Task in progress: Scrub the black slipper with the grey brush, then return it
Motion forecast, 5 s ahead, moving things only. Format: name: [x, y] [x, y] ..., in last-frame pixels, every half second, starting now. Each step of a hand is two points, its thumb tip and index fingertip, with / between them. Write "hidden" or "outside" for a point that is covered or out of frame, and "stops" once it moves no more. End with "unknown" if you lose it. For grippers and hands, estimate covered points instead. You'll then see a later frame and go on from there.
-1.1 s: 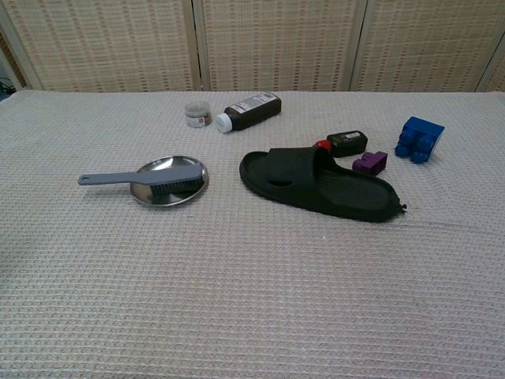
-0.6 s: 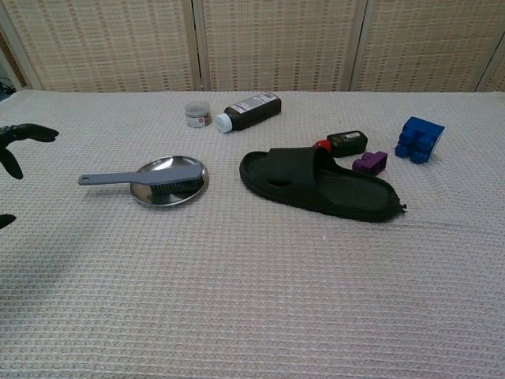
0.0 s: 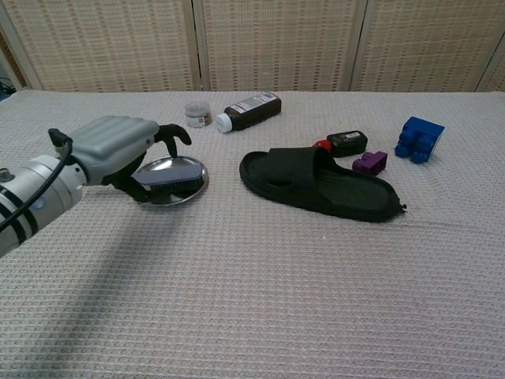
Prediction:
grey brush: [147, 178] [147, 178] [147, 178] [147, 179] [147, 181] [174, 151] [206, 142] [238, 148] [264, 158] [247, 158] [251, 158]
left robot hand: [148, 198]/[189, 143] [159, 198]/[191, 149] [154, 197]/[180, 161] [152, 197]/[176, 165] [152, 197]/[175, 168] [179, 166]/[202, 137] [213, 157]/[234, 128] [244, 163]/[264, 134] [268, 173]/[288, 142] [252, 173]/[273, 144] [255, 174]/[278, 145]
right robot hand: outside outside outside outside outside [503, 217]/[436, 174] [423, 208]/[367, 184] [410, 225]/[358, 201] stops

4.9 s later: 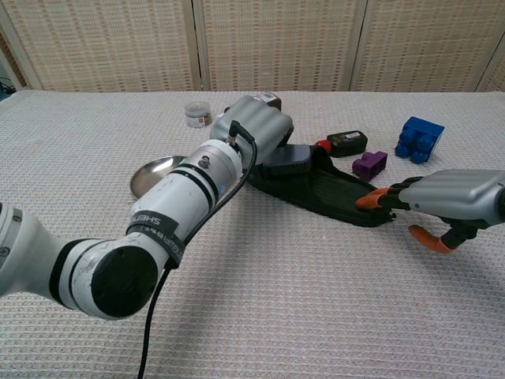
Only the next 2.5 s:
grey brush: [254, 159] [239, 155] [256, 156] [171, 159] [159, 171] [158, 168]
left robot hand: [258, 174]/[281, 146] [244, 170]/[267, 142] [260, 173]/[284, 144] [174, 179]/[200, 150] [160, 192]/[189, 162] [159, 185]/[210, 132]
right robot hand: [410, 227]/[356, 204] [413, 224]/[357, 202] [412, 215]/[357, 192] [421, 165]/[359, 137] [427, 157]/[364, 128] [436, 153]/[371, 122]

